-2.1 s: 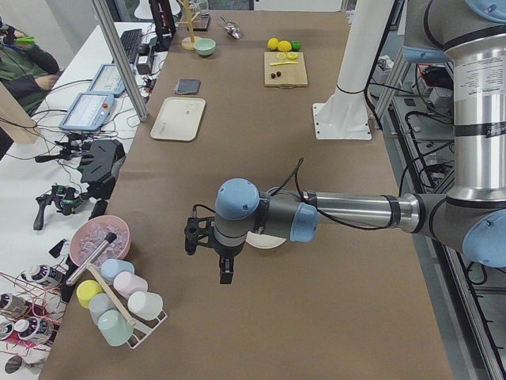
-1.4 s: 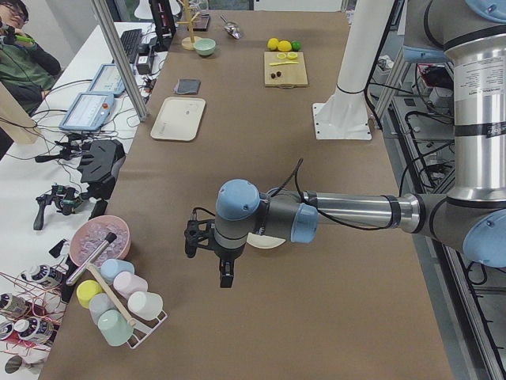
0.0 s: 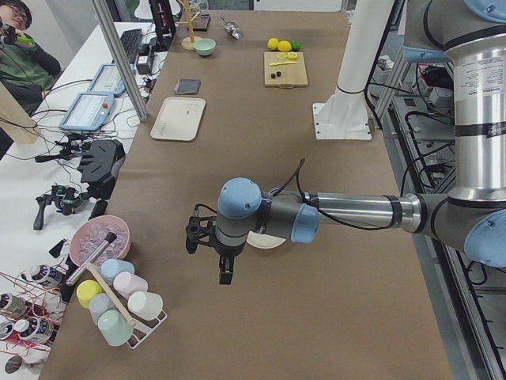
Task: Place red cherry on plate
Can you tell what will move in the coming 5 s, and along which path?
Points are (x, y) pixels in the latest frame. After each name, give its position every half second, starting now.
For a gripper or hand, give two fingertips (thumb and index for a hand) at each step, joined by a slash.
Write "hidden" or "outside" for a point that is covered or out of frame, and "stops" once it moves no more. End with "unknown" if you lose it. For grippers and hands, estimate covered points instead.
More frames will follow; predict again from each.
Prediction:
seated person's hand: (21, 33)/(16, 32) (21, 33)/(16, 32) (21, 33)/(16, 32) (21, 33)/(16, 32) (21, 33)/(16, 32) (21, 33)/(16, 32) (21, 33)/(16, 32) (21, 33)/(16, 32) (21, 32)/(19, 30) (21, 28)/(25, 26) (24, 25)/(32, 22)
robot's left gripper: (223, 279)/(225, 249) (221, 278)/(224, 248) (223, 279)/(226, 249) (222, 278)/(226, 248) (222, 278)/(226, 248) (223, 276)/(228, 247) (231, 269)/(238, 241) (240, 262)/(247, 236) (253, 258)/(258, 234) (257, 260)/(261, 238) (259, 256)/(263, 239)

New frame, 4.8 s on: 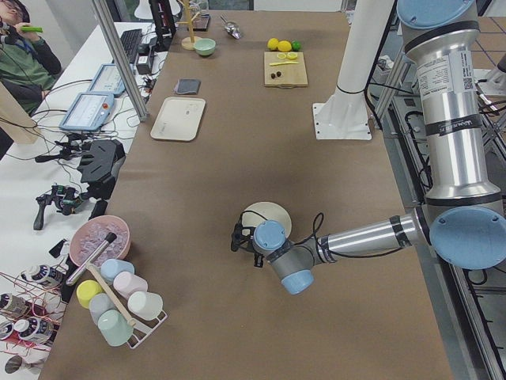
round cream plate: (266, 225) (266, 225) (265, 224) (252, 204) (235, 179) (233, 145) (237, 123) (246, 120) (254, 117) stops
robot's left gripper: (259, 257)/(262, 240) (259, 255)/(262, 238) (259, 248)/(260, 245) (257, 241)/(257, 241) (233, 207)/(233, 206) (229, 164)/(229, 163) (240, 133)/(240, 133) (254, 129)/(254, 129) (254, 133)/(254, 127) (237, 141)/(239, 125) (230, 142)/(232, 127)
robot's right gripper: outside outside outside outside outside outside outside outside (256, 2)/outside (258, 25)/(255, 21) (267, 51)/(263, 46)

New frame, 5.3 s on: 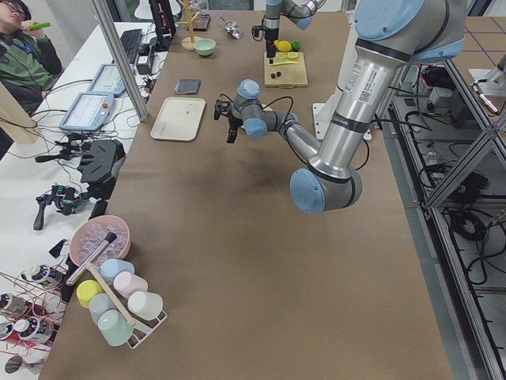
seated person's hand: (26, 25)/(34, 21) (23, 26)/(31, 23) (17, 37)/(12, 34) (20, 38)/(15, 35) (23, 39)/(18, 36) (22, 41)/(17, 40) (21, 44)/(15, 45) (19, 47)/(13, 49) (18, 47)/(12, 50) (19, 48)/(13, 51) (22, 50)/(15, 52)
robot's left gripper: (229, 143)/(232, 127) (229, 142)/(232, 126) (229, 141)/(232, 125) (229, 141)/(232, 125) (230, 140)/(232, 124) (229, 140)/(232, 124) (228, 142)/(230, 126) (226, 143)/(228, 127) (226, 144)/(228, 127) (223, 147)/(225, 131) (215, 152)/(219, 136)
robot's right gripper: (271, 64)/(269, 59) (273, 77)/(270, 70) (273, 79)/(271, 73) (274, 79)/(272, 75) (272, 77)/(271, 75) (266, 75)/(266, 72) (259, 92)/(259, 90) (251, 111)/(251, 108) (255, 119)/(254, 116) (251, 110)/(252, 101) (237, 67)/(237, 57)

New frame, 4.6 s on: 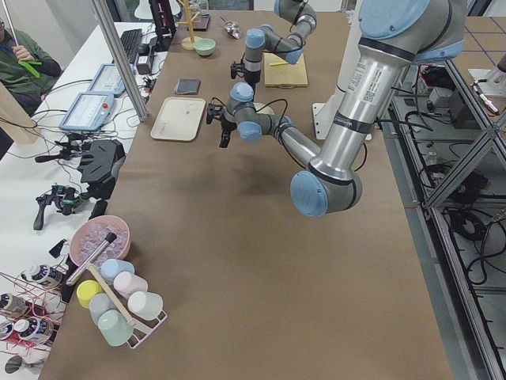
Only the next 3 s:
robot's left gripper: (221, 147)/(224, 131) (212, 154)/(218, 138) (193, 178)/(202, 159) (188, 229)/(201, 207) (194, 265)/(206, 236) (203, 273)/(213, 243) (206, 275)/(215, 245)
robot's right gripper: (248, 103)/(249, 93) (236, 56)/(235, 47) (239, 20)/(237, 12) (252, 4)/outside stops

